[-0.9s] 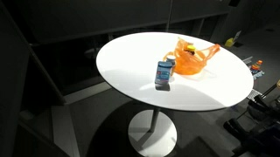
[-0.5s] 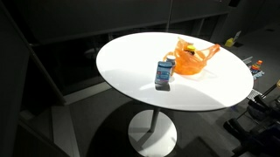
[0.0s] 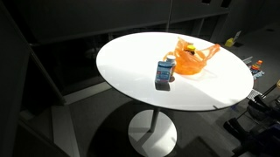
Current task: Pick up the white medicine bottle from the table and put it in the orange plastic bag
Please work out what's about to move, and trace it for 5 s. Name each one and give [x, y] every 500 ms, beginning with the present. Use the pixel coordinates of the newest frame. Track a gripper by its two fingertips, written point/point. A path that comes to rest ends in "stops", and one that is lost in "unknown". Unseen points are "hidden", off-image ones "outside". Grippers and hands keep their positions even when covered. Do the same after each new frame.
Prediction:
white medicine bottle: [169, 66] [169, 66] [169, 66] [169, 66] [169, 66] [169, 66] [169, 66] [169, 66] [167, 61] [172, 46] [186, 38]
gripper: [225, 8]/[207, 5] [210, 18]/[188, 19] [198, 29]/[174, 30] [196, 33]/[173, 35] [187, 45]/[167, 45] [184, 53]/[164, 54] [181, 56]/[162, 56] [176, 59]/[163, 60] [172, 55]/[163, 55] [178, 40]/[169, 39] [194, 31]/[184, 30]

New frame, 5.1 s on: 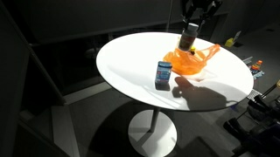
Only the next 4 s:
white medicine bottle: [188, 38] [193, 41] [199, 45] [203, 49] [199, 54] [194, 59] [192, 61] stops
gripper: [196, 30]/[186, 30] [209, 30]/[198, 29] [212, 36]/[202, 35] [210, 44]/[201, 43] [204, 47]/[195, 46] [200, 52]/[191, 52] [198, 55]/[189, 55] [201, 50]/[183, 50] [210, 40]/[190, 42]

